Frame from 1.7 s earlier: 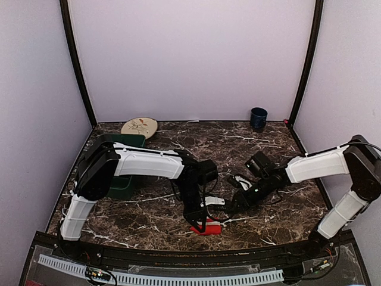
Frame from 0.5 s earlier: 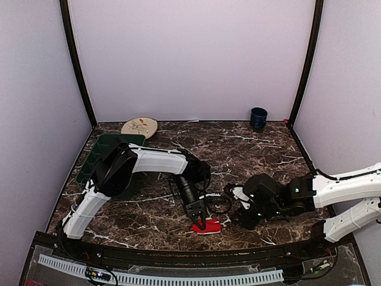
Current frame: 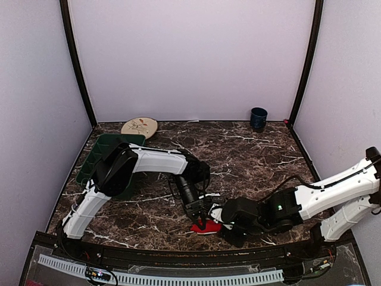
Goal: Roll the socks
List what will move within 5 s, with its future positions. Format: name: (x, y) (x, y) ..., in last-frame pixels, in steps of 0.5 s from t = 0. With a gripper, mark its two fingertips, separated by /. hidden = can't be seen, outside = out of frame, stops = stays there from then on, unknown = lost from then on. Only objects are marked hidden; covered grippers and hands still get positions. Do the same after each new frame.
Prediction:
red and white sock: (207, 227) (207, 227) (206, 226) (204, 224) (201, 220) (197, 216) stops
robot's left gripper: (202, 229)/(203, 229) (202, 228)/(202, 228) (202, 227)/(202, 228) (201, 225)/(201, 225) (197, 220)/(199, 221) (189, 211)/(191, 212) (175, 197)/(178, 200) (170, 193)/(173, 202) (182, 199)/(184, 212) (189, 208)/(189, 222) (192, 210)/(191, 223)
robot's right gripper: (217, 235)/(222, 225) (211, 236)/(216, 222) (212, 233)/(217, 218) (212, 227)/(213, 225) (210, 225)/(211, 223) (205, 220)/(206, 218) (203, 224)/(204, 222) (198, 218)/(199, 217) (199, 221)/(200, 221) stops

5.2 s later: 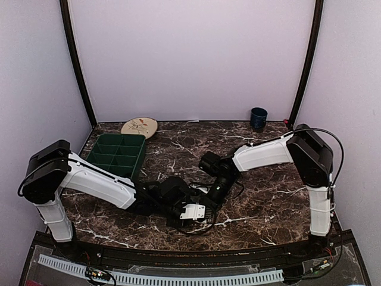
red and white sock: (196, 216) hidden (187, 207) (171, 173) (130, 142) (99, 150) (98, 160) (98, 168) stops
robot's left gripper: (194, 209)/(193, 222) (196, 215)/(196, 218) (192, 215)/(192, 218) (167, 177)/(168, 180) (127, 145)/(129, 147) (101, 146)/(104, 148) (98, 158)/(100, 159) (99, 168)/(101, 169) (99, 170)/(101, 172) (98, 174)/(100, 176) (97, 172)/(103, 176)
robot's right gripper: (200, 221)/(201, 220) (201, 220)/(203, 219) (204, 215)/(210, 213) (205, 205)/(212, 203) (191, 187)/(198, 186) (183, 176)/(190, 175) (183, 177)/(190, 175) (184, 178)/(191, 176) (184, 178)/(191, 176) (184, 180)/(191, 178) (183, 177)/(190, 175)

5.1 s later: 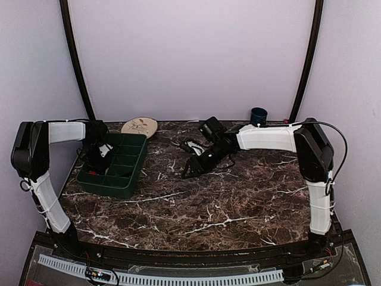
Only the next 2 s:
robot's left gripper: (97, 171)/(104, 175) (101, 169)/(110, 173) (101, 170)/(111, 174) (101, 165)/(112, 168) (99, 154)/(112, 157)

